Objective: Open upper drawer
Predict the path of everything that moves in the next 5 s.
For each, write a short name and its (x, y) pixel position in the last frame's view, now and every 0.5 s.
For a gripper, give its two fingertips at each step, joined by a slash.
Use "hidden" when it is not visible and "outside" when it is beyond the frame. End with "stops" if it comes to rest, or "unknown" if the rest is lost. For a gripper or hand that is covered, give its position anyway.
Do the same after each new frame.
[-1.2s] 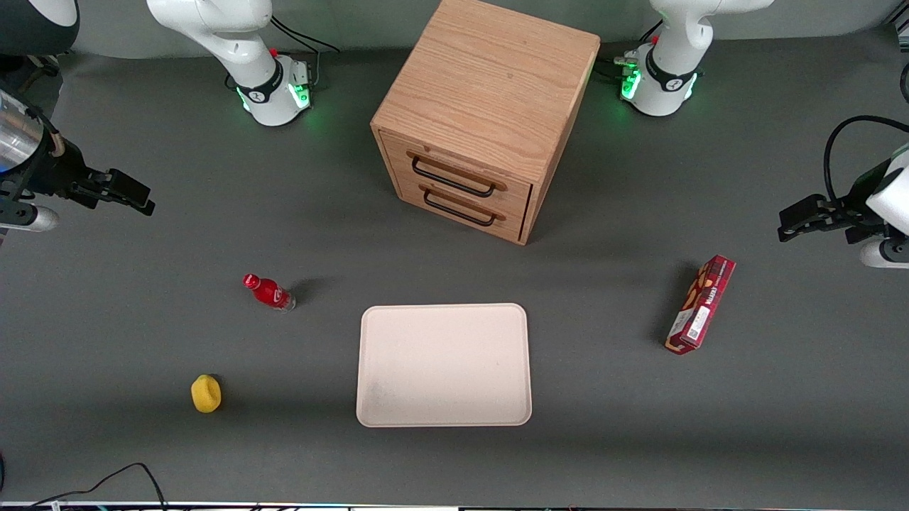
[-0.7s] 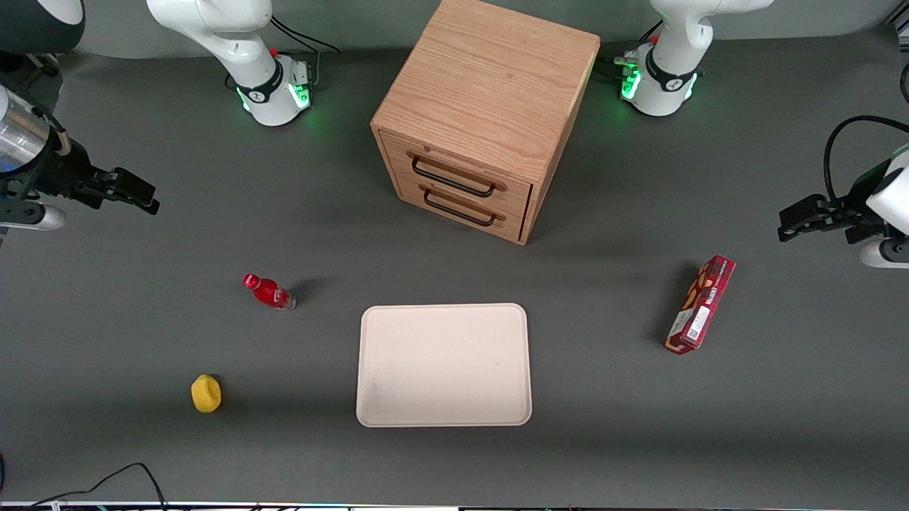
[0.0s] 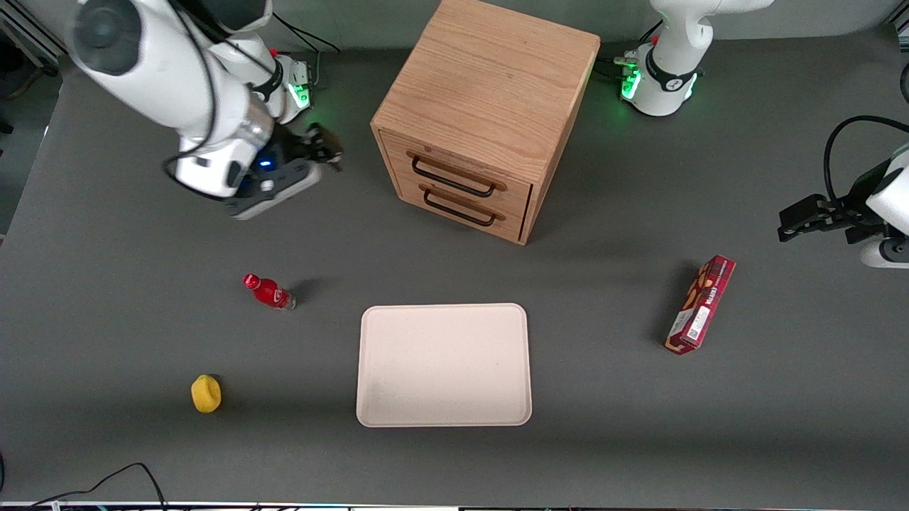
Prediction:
wooden upper drawer with black handle: (476, 129) (476, 129) (476, 129) (476, 129) (476, 129) (473, 135) (466, 152) (458, 170) (449, 188) (439, 209) (432, 224)
gripper: (288, 193)/(335, 169) (393, 189)/(427, 152) (419, 207)/(445, 166) (431, 208)/(453, 169) (434, 219)/(456, 181) (435, 224)/(455, 185) (418, 249)/(439, 210) (404, 265)/(427, 227) (387, 288)/(413, 250) (371, 309)/(400, 272) (356, 324)/(387, 287)

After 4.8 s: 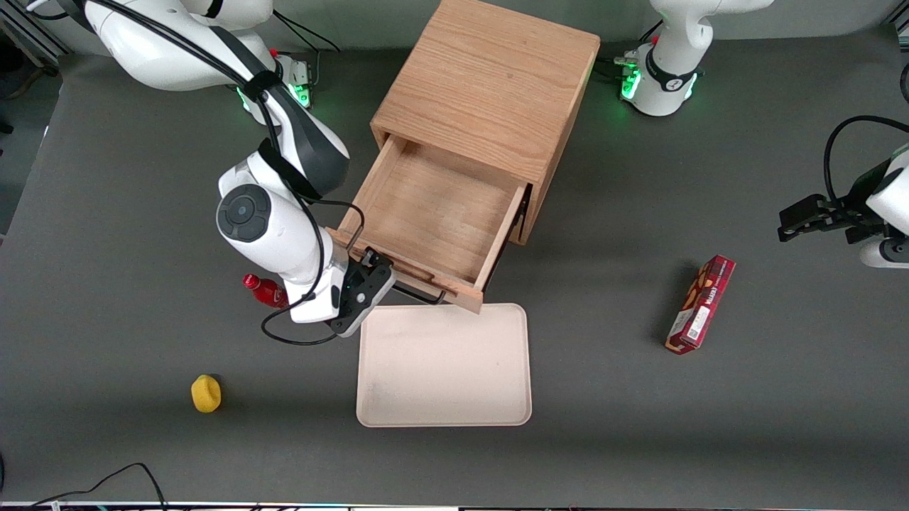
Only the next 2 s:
gripper: (359, 320)/(389, 284) (356, 326)/(387, 290) (360, 327)/(394, 291) (270, 276)/(316, 258) (142, 212)/(192, 219)

